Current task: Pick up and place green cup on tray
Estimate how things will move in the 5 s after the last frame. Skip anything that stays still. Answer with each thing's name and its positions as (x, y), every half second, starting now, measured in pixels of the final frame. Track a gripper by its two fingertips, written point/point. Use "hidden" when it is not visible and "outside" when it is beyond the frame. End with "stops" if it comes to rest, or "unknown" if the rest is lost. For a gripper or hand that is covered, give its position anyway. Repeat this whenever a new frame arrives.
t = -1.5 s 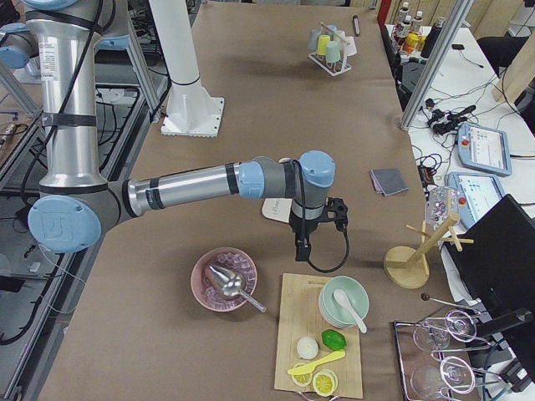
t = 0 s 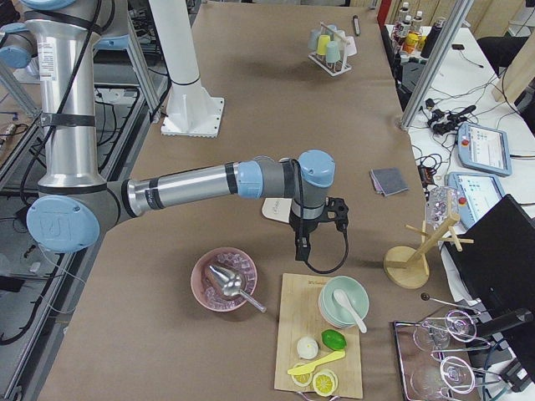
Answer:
cream rectangular tray: (296, 192) (296, 192) (296, 192) (296, 192) (296, 192) (296, 192) (296, 192) (296, 192) (296, 191) (297, 182) (298, 174)
robot's left gripper: outside outside outside outside/(329, 4) (331, 12)/(317, 25) (322, 30)/(307, 37) (323, 40)/(308, 41) (332, 40)/(318, 35) (337, 46)/(324, 40) stops
robot's right gripper: (297, 232)/(299, 259) (295, 232)/(298, 259) (293, 228)/(296, 253) (303, 225)/(303, 248) (307, 212)/(304, 233) (303, 213)/(299, 232) (300, 216)/(296, 233) (299, 217)/(295, 232) (297, 221)/(295, 229) (295, 224)/(294, 225) (296, 210)/(296, 211)

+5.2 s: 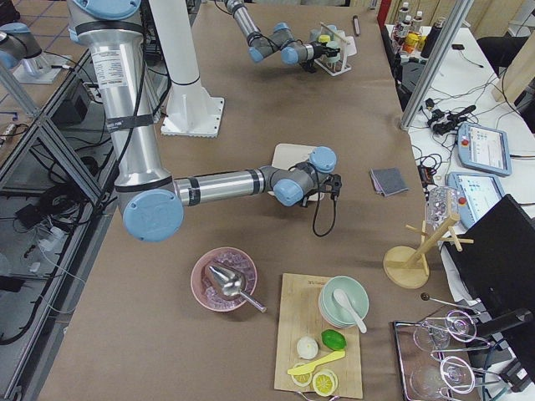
cream rectangular tray: (298, 171) (299, 145) (297, 126) (289, 122) (281, 117) stops
robot's right gripper: (301, 201)/(300, 202) (312, 172)/(311, 173) (300, 149)/(300, 150) (288, 142)/(289, 143) (287, 139)/(287, 140) (287, 139)/(287, 140) (287, 140)/(287, 141) (285, 142)/(285, 143) (292, 140)/(290, 153) (288, 169)/(284, 188) (271, 217)/(268, 241)

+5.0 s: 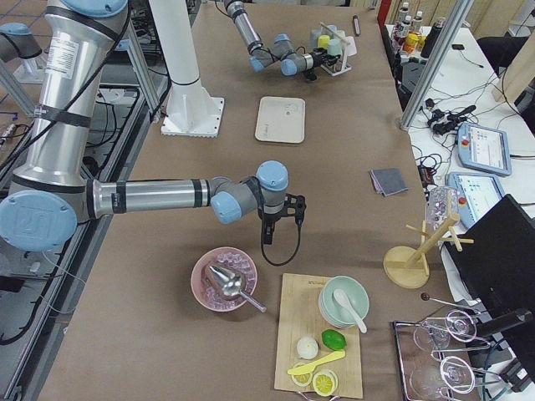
green cup: (334, 49) (334, 43) (334, 36) (334, 31) (334, 28) (332, 37) (330, 46) (322, 60) (314, 74) (306, 86) (299, 94)
robot's left gripper: (339, 57)/(332, 51) (338, 53)/(331, 47) (339, 47)/(332, 41) (339, 38)/(333, 32) (338, 39)/(332, 32) (339, 42)/(333, 39) (333, 54)/(328, 56) (324, 62)/(317, 69) (321, 75)/(311, 84) (314, 90)/(301, 96) (302, 98)/(290, 102)
robot's right gripper: (270, 219)/(268, 242) (259, 251)/(260, 277) (259, 258)/(261, 285) (259, 262)/(260, 288) (266, 263)/(266, 290) (266, 262)/(265, 290) (267, 258)/(265, 287) stops

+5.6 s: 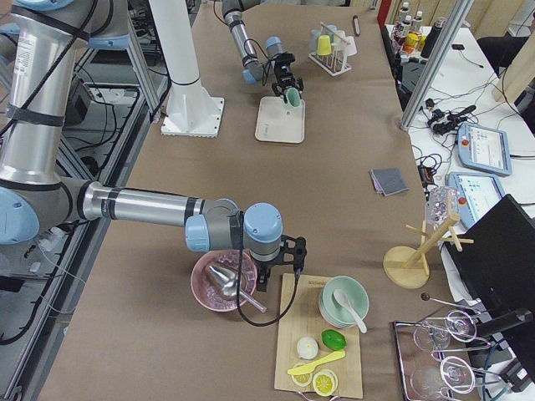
green cup: (292, 98) (288, 100) (285, 101) (285, 103) stops
robot's left gripper: (298, 101)/(286, 104) (295, 104)/(282, 106) (291, 105)/(279, 108) (292, 107)/(279, 109) (291, 109)/(278, 112) (291, 107)/(277, 111) (291, 100)/(273, 104) (291, 96)/(273, 100) (305, 91)/(288, 98) (328, 75)/(314, 86) (348, 34)/(338, 48)

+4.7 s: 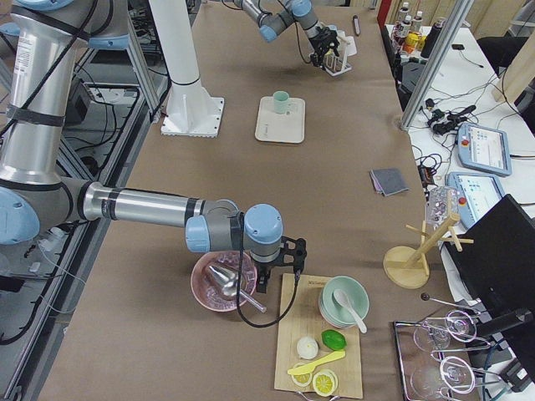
robot's left gripper: (337, 58)/(325, 70) (351, 22)/(341, 37) (338, 6)/(332, 16) (315, 0)/(312, 8) outside/(298, 1) outside outside stops

